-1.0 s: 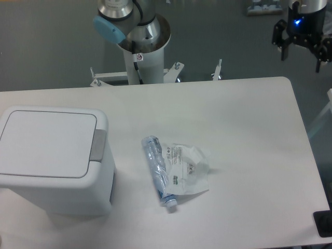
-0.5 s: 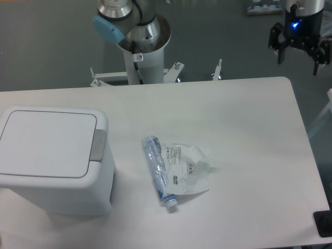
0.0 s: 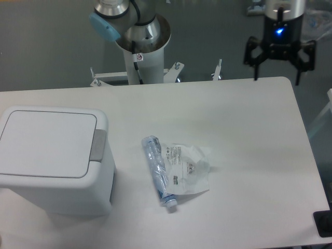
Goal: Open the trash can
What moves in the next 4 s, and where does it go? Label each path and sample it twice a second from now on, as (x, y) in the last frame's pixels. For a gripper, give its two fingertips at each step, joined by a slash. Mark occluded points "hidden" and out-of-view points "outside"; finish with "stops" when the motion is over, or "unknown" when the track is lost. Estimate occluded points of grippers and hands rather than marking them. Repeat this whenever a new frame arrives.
white trash can lid: (46, 144) (46, 144) (46, 144) (46, 144) (46, 144) (46, 144) (46, 144) (38, 139) (14, 126)
gripper: (299, 81)/(261, 77) (239, 105)/(200, 108) (188, 127)/(149, 128) (153, 141)/(112, 138) (144, 150)/(105, 146) (143, 152)/(104, 148) stops

